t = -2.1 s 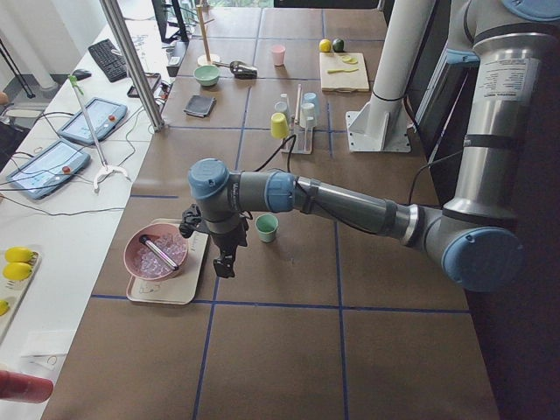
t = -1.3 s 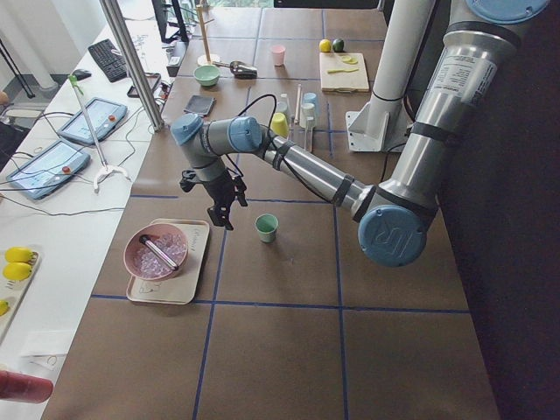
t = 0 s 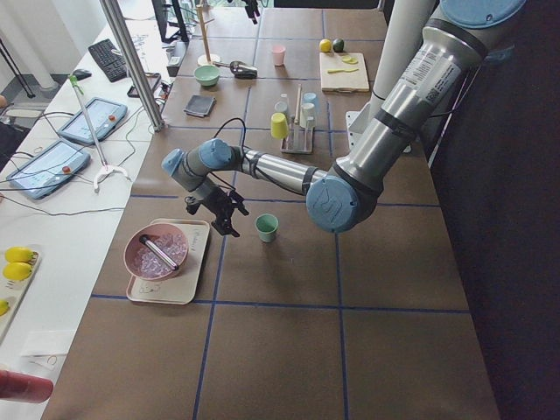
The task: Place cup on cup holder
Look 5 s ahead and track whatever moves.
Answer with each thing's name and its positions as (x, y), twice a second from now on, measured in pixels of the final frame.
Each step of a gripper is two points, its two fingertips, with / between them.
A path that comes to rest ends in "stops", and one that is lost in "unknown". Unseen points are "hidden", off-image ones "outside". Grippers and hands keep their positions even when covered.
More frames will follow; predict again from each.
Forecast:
green cup: (267, 228) (267, 228) (267, 228) (267, 228) (267, 228) (267, 227) (268, 226) (265, 221) (249, 202) (235, 183) (234, 163)
pink cup: (278, 55) (278, 55) (278, 55) (278, 55) (278, 55) (278, 55) (278, 55) (278, 55) (278, 55) (271, 51) (261, 42)
robot's left gripper: (240, 237)/(249, 216) (243, 238)/(251, 218) (250, 242)/(256, 221) (256, 241)/(260, 221) (261, 240)/(265, 220) (269, 240)/(272, 221) (273, 240)/(275, 221) (271, 235)/(273, 221) (254, 217)/(258, 202) (234, 195)/(243, 181) (226, 173)/(238, 162)
robot's right gripper: (256, 24)/(259, 16) (257, 41)/(259, 33) (263, 53)/(265, 45) (271, 60)/(273, 51) (276, 62)/(277, 53) (277, 63)/(278, 54) (277, 63)/(278, 54) (278, 63)/(279, 55) (279, 64)/(280, 57) (275, 60)/(276, 54) (261, 54)/(262, 47)

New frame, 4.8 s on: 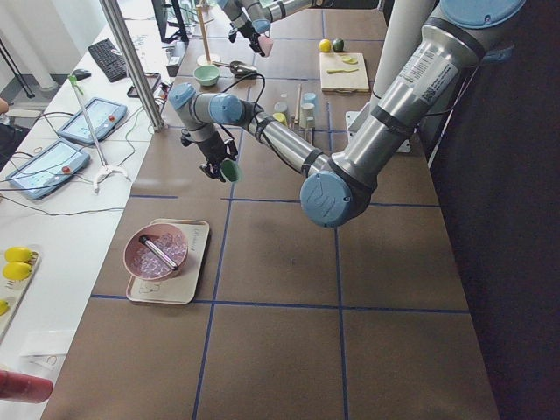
green cup: (227, 170) (246, 150) hidden hidden hidden hidden hidden (310, 94) (308, 99) (307, 105) (307, 112)
pink cup: (263, 45) (257, 36) (248, 40) (238, 47) (230, 51) (234, 57) (249, 66) (263, 75) (273, 80) (283, 85) (285, 87)
robot's left gripper: (226, 182)/(237, 170) (239, 157)/(253, 148) (255, 143)/(270, 136) (255, 122)/(272, 118) (260, 98)/(277, 96) (269, 88)/(285, 85) (297, 96)/(313, 92) (302, 98)/(316, 94) (300, 100)/(314, 97) (299, 106)/(313, 103) (299, 111)/(313, 108)
robot's right gripper: (265, 56)/(266, 49) (255, 47)/(256, 40) (250, 50)/(248, 46) (240, 56)/(234, 53) (230, 58)/(221, 55) (231, 61)/(220, 57) (244, 71)/(231, 68) (272, 79)/(257, 78) (292, 88)/(277, 89) stops

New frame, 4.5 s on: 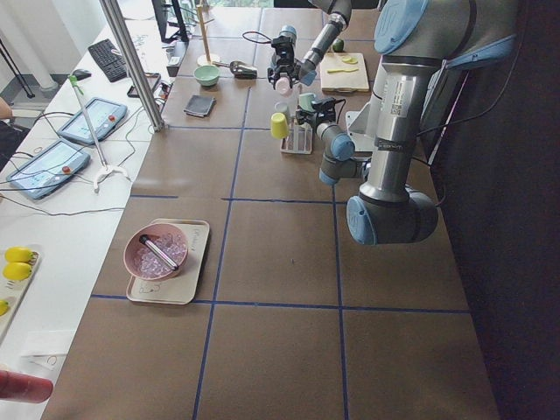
green cup: (307, 105) (306, 112) (306, 119) (305, 125) stops
pink cup: (283, 86) (285, 87) (286, 89) (287, 91) (287, 95) (286, 98) stops
robot's left gripper: (299, 107)/(313, 104) (299, 112)/(313, 108) (298, 113)/(312, 110) (297, 116)/(316, 110) (297, 114)/(317, 109) (300, 101)/(321, 94) (295, 94)/(316, 88) (269, 104)/(288, 99) (243, 130)/(261, 121) (238, 171)/(254, 156) (245, 203)/(258, 185)
robot's right gripper: (290, 88)/(275, 89) (289, 89)/(274, 90) (292, 92)/(277, 94) (295, 90)/(278, 92) (294, 87)/(274, 89) (271, 79)/(251, 79) (249, 77)/(231, 75) (241, 84)/(229, 79) (239, 81)/(232, 72) (241, 74)/(237, 63) (246, 64)/(243, 55)

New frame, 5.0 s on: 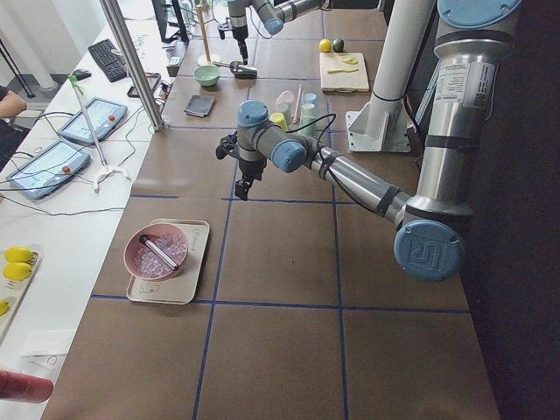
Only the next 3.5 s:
robot's left gripper: (245, 201)/(258, 182) (248, 250)/(258, 227) (258, 298)/(261, 267) (258, 309)/(257, 276) (259, 310)/(256, 277) (259, 314)/(259, 281) stops
robot's right gripper: (246, 65)/(243, 56) (251, 53)/(250, 44) (261, 40)/(260, 31) (272, 19)/(272, 12) (282, 7)/outside stops

